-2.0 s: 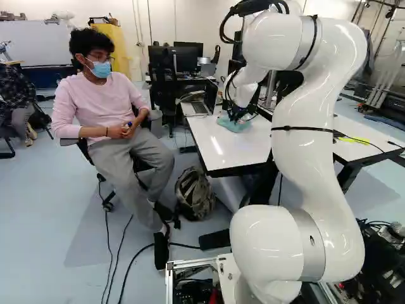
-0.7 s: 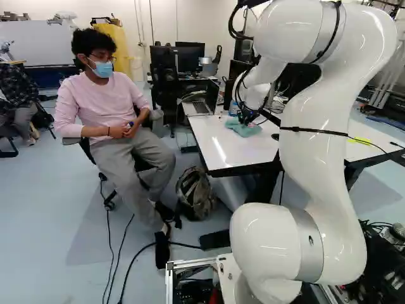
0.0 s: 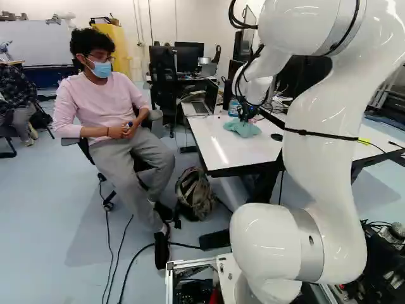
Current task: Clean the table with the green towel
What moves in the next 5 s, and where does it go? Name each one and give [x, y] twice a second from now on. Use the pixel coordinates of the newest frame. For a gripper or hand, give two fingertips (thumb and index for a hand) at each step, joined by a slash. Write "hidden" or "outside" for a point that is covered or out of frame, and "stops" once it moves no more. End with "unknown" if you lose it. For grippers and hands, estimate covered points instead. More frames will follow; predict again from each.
green towel: [242, 129] [240, 131] [240, 133] [240, 134] [240, 134] [245, 134] [256, 133] [266, 133] [278, 135] [289, 136] [289, 140]
robot's right gripper: [240, 123]/[242, 123] [239, 124]/[241, 124] [238, 125]/[240, 125] [237, 127]/[240, 127] [237, 127]/[240, 127] [242, 123]/[244, 123] [252, 123]/[254, 123] [264, 125]/[266, 125] [276, 127]/[278, 127] [286, 128]/[289, 128] [291, 127]/[293, 128]

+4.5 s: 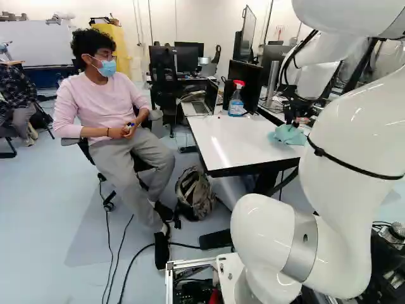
green towel: [289, 136] [289, 140] [290, 144] stops
marker with blue cap: [129, 126] [129, 126] [130, 126] [130, 125] [129, 125] [133, 127] [144, 130] [155, 134] [159, 137] stops
human hand on the left: [128, 129]/[130, 132] [128, 128]/[131, 132] [129, 128]/[131, 131] [129, 127]/[132, 131] [129, 127]/[132, 131] [133, 130]/[135, 134] [142, 136]/[143, 140] [151, 142]/[152, 146] [157, 143]/[158, 147] [160, 140]/[162, 145] [164, 139]/[166, 143]
human hand on the right: [132, 125]/[127, 133] [132, 125]/[127, 132] [132, 124]/[127, 132] [132, 124]/[127, 131] [132, 124]/[127, 131] [135, 125]/[131, 131] [143, 128]/[143, 134] [152, 132]/[155, 136] [156, 134]/[160, 137] stops
robot's right gripper: [286, 128]/[289, 128] [291, 127]/[293, 128] [283, 125]/[301, 129] [279, 122]/[309, 129] [275, 122]/[305, 129] [267, 123]/[295, 128] [255, 124]/[282, 129] [239, 127]/[265, 130] [225, 131]/[251, 132] [216, 134]/[243, 135] [211, 137]/[238, 136]

